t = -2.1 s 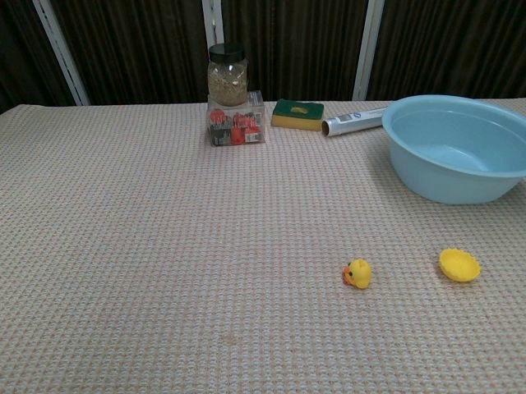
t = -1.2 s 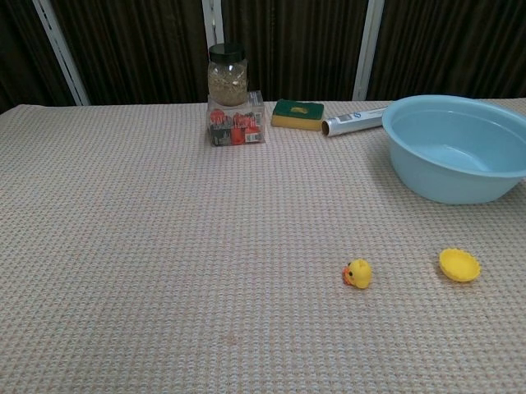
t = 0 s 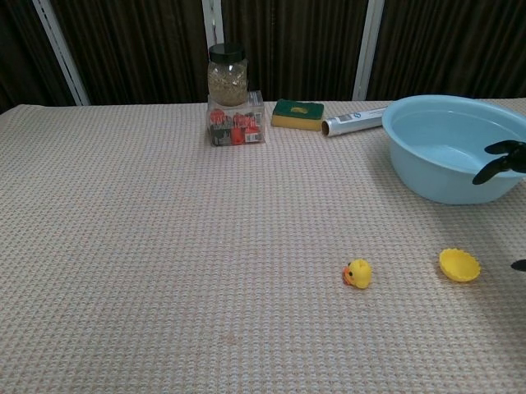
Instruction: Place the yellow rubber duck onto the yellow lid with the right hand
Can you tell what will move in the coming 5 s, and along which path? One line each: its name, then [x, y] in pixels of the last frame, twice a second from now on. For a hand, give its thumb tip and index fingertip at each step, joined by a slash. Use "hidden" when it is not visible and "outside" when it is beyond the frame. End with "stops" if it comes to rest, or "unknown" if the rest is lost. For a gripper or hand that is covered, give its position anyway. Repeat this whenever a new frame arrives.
right robot hand: [512, 265]/[474, 182] [484, 291]/[453, 215] [457, 299]/[430, 228] [426, 293]/[402, 226] [401, 294]/[382, 233] [383, 289]/[367, 230] [360, 280]/[345, 221] [355, 284]/[342, 233] [352, 289]/[343, 247] [355, 288]/[349, 254] [355, 286]/[352, 256]

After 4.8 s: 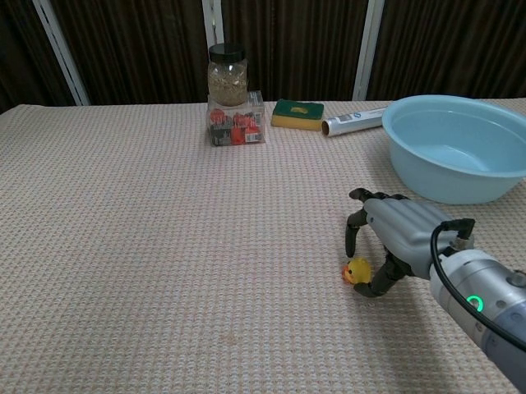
yellow rubber duck: [357, 272] [365, 265] [396, 240] [422, 238] [435, 247] [435, 256] [435, 255] [445, 241] [463, 243] [468, 254] [465, 256]
right robot hand: [354, 286]/[350, 256] [363, 280]/[359, 250] [394, 255]/[389, 226] [419, 253]/[414, 224] [433, 262]/[428, 233] [433, 272]/[429, 242] [433, 270]/[428, 241] [442, 257]/[438, 227] [461, 259]/[456, 229] [465, 269]/[460, 239] [462, 271]/[457, 241]

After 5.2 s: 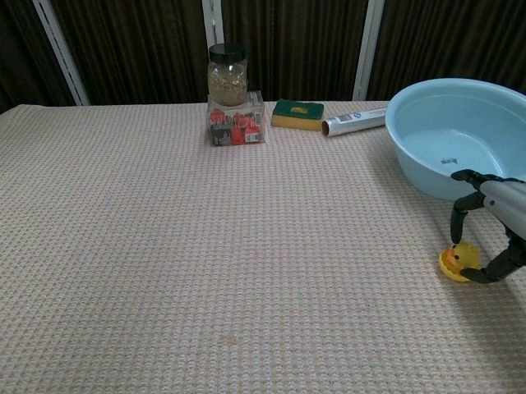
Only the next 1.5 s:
right robot hand: [461, 272]/[455, 242] [463, 273]/[458, 244] [463, 273]/[456, 242] [490, 267]/[458, 201]

